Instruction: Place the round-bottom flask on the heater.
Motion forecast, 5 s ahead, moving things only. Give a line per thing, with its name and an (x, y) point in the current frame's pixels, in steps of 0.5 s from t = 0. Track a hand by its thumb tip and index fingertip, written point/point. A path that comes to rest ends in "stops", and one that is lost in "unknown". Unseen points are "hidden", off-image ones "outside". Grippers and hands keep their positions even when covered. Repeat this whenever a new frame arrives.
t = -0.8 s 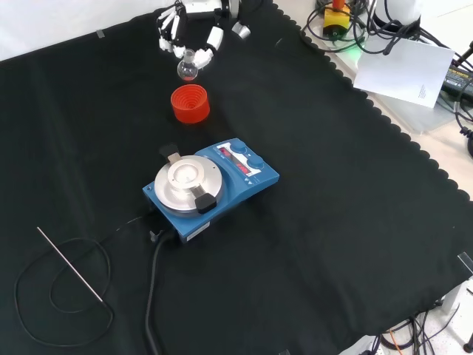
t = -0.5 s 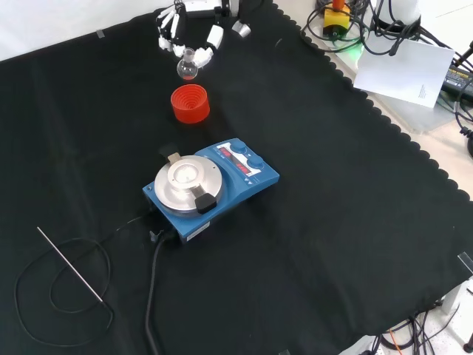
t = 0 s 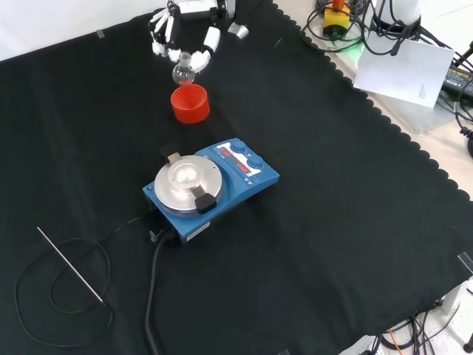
glass round-bottom flask: (184, 71) (201, 101) (187, 111) (182, 119) (179, 127) (182, 136) (186, 145) (187, 153) (186, 164) (186, 168) (185, 169)
white five-fingered robot hand: (194, 65)/(177, 58) (213, 93)/(195, 89) (198, 102)/(180, 98) (193, 110)/(174, 107) (190, 119)/(171, 116) (193, 128)/(173, 126) (197, 136)/(177, 135) (198, 145)/(178, 144) (197, 154)/(177, 155) (197, 158)/(177, 159) (195, 157)/(169, 158)

